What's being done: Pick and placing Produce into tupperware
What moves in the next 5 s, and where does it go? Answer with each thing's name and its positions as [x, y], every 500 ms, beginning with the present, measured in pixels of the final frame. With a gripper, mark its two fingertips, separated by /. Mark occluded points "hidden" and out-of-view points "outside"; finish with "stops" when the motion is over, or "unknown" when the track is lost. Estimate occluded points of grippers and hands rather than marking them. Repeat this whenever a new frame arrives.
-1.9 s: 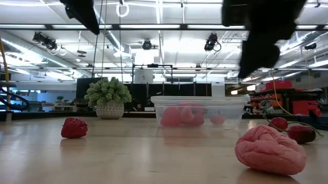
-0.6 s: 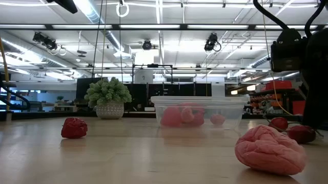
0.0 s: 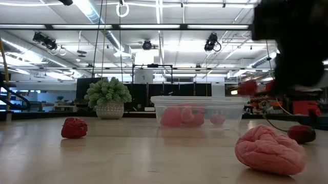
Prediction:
small red cherry: [248, 88] [192, 62] [200, 86] [208, 110] [211, 120] stops
wrinkled red cherry: [74, 128] [74, 128] [74, 128] [74, 128] [74, 128] [74, 128] [75, 128] [86, 128] [106, 127] [116, 128] [119, 129]
robot's left gripper: [72, 4]/[71, 3] [71, 4]/[71, 2] [71, 3]/[71, 3] [69, 4]/[68, 3] [51, 36]/[47, 34] [71, 117]/[57, 125] [67, 126]/[52, 135] [70, 128]/[59, 134] [80, 128]/[78, 129] [90, 126]/[82, 130] [107, 120]/[92, 128]
robot's right gripper: [267, 93]/[267, 93] [208, 69]/[208, 69] [211, 97]/[211, 97] [201, 86]/[203, 88] [175, 37]/[175, 44] [177, 41]/[177, 46] [179, 44]/[179, 48] stops

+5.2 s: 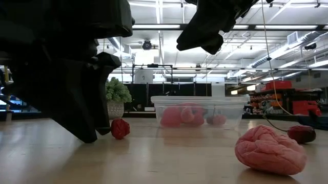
wrinkled red cherry: [120, 129] [125, 130] [172, 95] [187, 100] hidden hidden hidden hidden hidden hidden hidden
dark red cherry: [301, 134] [301, 134] [301, 134] [301, 134] [301, 134] [301, 134] [301, 134] [299, 134] [297, 134] [288, 130] [202, 70]
robot's left gripper: [106, 136]/[94, 144] [110, 136]/[109, 137] [173, 74]/[173, 74] [177, 98]/[178, 98] [155, 94]/[155, 94] [125, 27]/[125, 26] outside outside outside outside outside
robot's right gripper: [179, 44]/[179, 49] [179, 44]/[179, 49] [251, 36]/[246, 45] [274, 26]/[265, 37] [249, 36]/[244, 44] [291, 93]/[289, 98] [287, 83]/[277, 92] [268, 135]/[265, 136] [258, 123]/[258, 127] [245, 125]/[245, 125] [175, 56]/[175, 56]

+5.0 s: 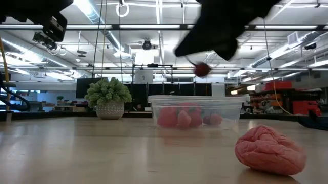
dark red cherry: [202, 70] [198, 83] [194, 96] [191, 109] stops
robot's left gripper: outside outside [83, 11]/[81, 8] [78, 36]/[74, 27] [78, 16]/[73, 9] [29, 53]/[14, 37] outside outside outside outside outside
robot's right gripper: [175, 56]/[175, 56] [171, 73]/[172, 74] [176, 78]/[179, 80] [175, 78]/[179, 81] [173, 77]/[177, 79] [174, 77]/[177, 79] [174, 77]/[177, 79] [174, 77]/[177, 79] [173, 75]/[176, 79] [197, 4]/[186, 24] [283, 86]/[242, 101]

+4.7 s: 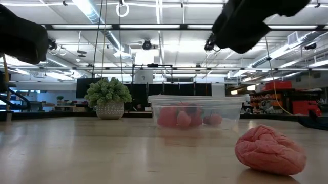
wrinkled pink fruit: [271, 150] [260, 148] [229, 136] [214, 125] [203, 116] [210, 120] stops
crimson round fruit: hidden hidden hidden hidden hidden hidden hidden hidden hidden [19, 121] [127, 81]
robot's left gripper: outside outside outside outside [1, 116]/outside outside outside outside outside [4, 137]/[0, 134] [141, 76]/[141, 73]
robot's right gripper: [237, 26]/[219, 47] [281, 168]/[240, 158] [243, 157]/[230, 153] [199, 56]/[198, 58] [202, 93]/[204, 93] [196, 88]/[200, 89] stops

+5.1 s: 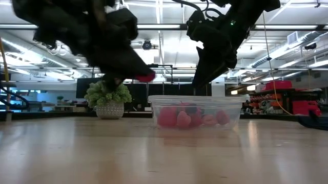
crimson round fruit: [145, 75] [160, 90] hidden hidden hidden hidden hidden hidden hidden hidden hidden
robot's left gripper: [150, 76]/[150, 73] [166, 79]/[167, 75] [166, 81]/[168, 74] [150, 43]/[148, 29] [78, 4]/[77, 2] outside outside outside outside outside outside
robot's right gripper: [194, 86]/[199, 87] [195, 87]/[198, 87] [194, 87]/[198, 87] [195, 87]/[198, 88] [195, 87]/[199, 88] [195, 87]/[199, 88] [194, 87]/[198, 88] [194, 87]/[198, 88] [195, 86]/[199, 87] [189, 86]/[192, 86] [161, 68]/[163, 70]

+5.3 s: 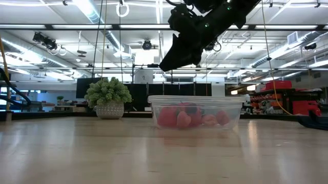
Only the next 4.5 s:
robot's left gripper: outside outside outside outside outside [17, 16]/[17, 16] [31, 1]/outside stops
robot's right gripper: [160, 67]/[163, 70] [160, 60]/[162, 64] [164, 49]/[164, 56] [162, 35]/[161, 44] [168, 2]/[159, 20] [103, 23]/[105, 44] outside/[12, 57] outside/[8, 102] outside/[10, 117] outside/[3, 114]

